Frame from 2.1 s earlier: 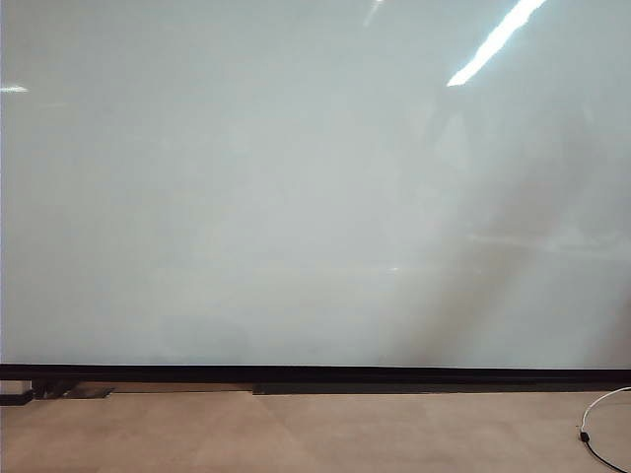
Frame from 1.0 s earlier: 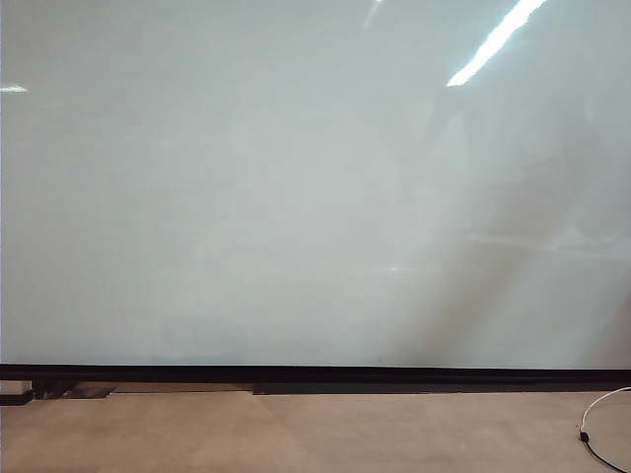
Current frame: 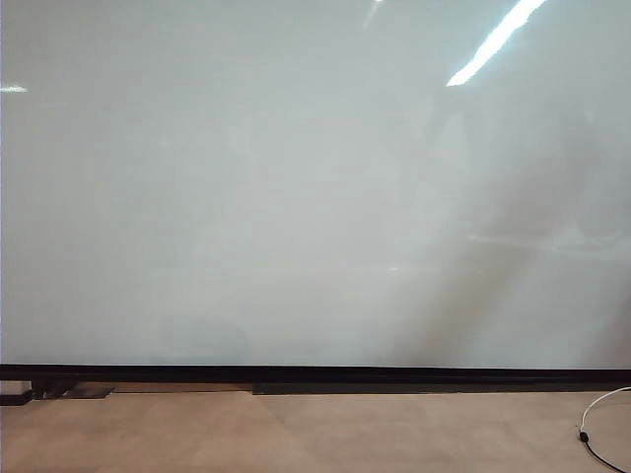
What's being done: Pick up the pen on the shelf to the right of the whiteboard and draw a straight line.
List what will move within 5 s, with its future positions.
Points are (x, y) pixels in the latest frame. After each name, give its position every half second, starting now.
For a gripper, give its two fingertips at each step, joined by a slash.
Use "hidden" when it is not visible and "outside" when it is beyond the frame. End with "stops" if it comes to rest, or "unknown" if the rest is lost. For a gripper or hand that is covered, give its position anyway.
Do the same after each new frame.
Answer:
white marker pen: hidden hidden hidden hidden hidden (576, 111) (509, 123) (451, 165) (422, 163) (415, 167) (416, 170)
robot's right gripper: outside outside outside outside outside (612, 87)/(619, 87) (519, 100)/(526, 100) (455, 148)/(462, 149) (433, 144)/(440, 145) (424, 150)/(431, 150) (429, 162)/(436, 163)

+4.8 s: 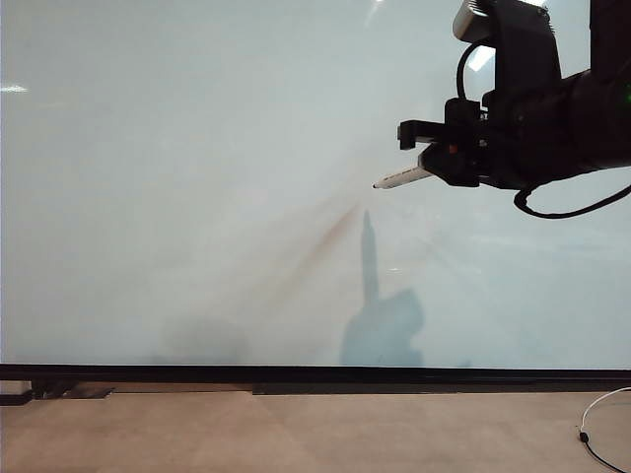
white marker pen: (414, 173) (418, 166) (425, 164) (436, 165) (441, 166) (452, 170) (467, 174) (486, 174) (512, 172) (560, 163) (595, 156)
robot's right gripper: (424, 162)/(430, 162) (428, 151)/(435, 152) (435, 154)/(441, 155) (449, 153)/(456, 154) (455, 154)/(462, 154) (460, 155)/(467, 155) (483, 165)/(491, 165) (503, 161)/(511, 160) (529, 158)/(537, 157) (589, 136)/(597, 134) outside

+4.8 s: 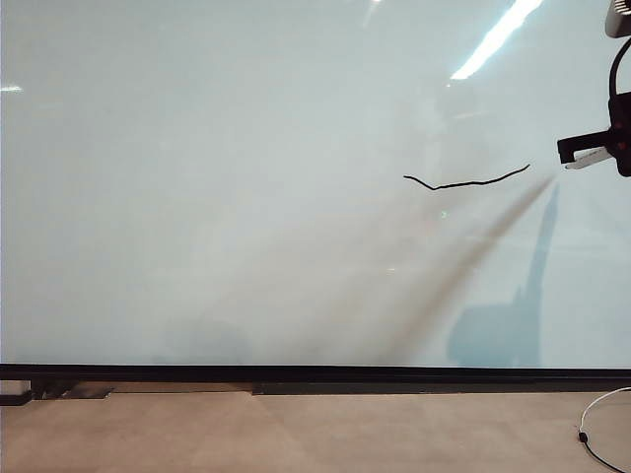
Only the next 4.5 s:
robot's right gripper: (611, 140)/(619, 138) outside outside outside outside outside outside outside outside outside

